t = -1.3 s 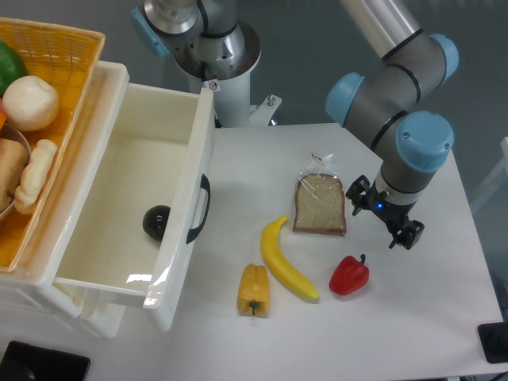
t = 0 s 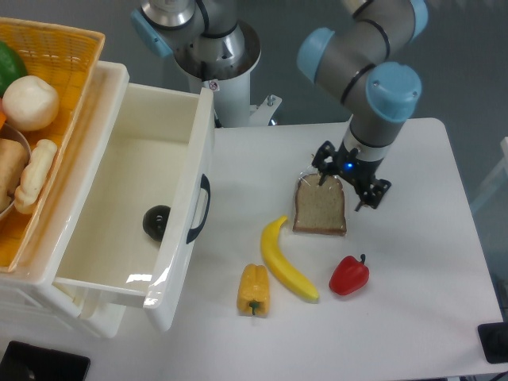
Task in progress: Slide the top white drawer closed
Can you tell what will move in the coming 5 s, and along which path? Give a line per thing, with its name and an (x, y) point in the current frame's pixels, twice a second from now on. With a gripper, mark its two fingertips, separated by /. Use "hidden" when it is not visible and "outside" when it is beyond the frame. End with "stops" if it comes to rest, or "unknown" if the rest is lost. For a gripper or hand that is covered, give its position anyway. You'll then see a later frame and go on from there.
white drawer with black handle: (140, 200) (140, 200) (140, 200) (140, 200) (136, 199) (123, 198) (108, 195) (87, 191) (76, 189) stops
black ball: (158, 222) (158, 222) (158, 222) (158, 222) (155, 222) (141, 220) (123, 217) (99, 213) hidden hidden hidden
gripper: (360, 206)/(325, 180) (288, 211)/(284, 208) (238, 215)/(238, 215) (220, 206)/(220, 206) (212, 205)/(212, 205) (198, 202)/(198, 202) (178, 198)/(178, 198) (151, 196)/(151, 196) (138, 196)/(138, 196) (144, 199)/(143, 198) (242, 218)/(196, 195)

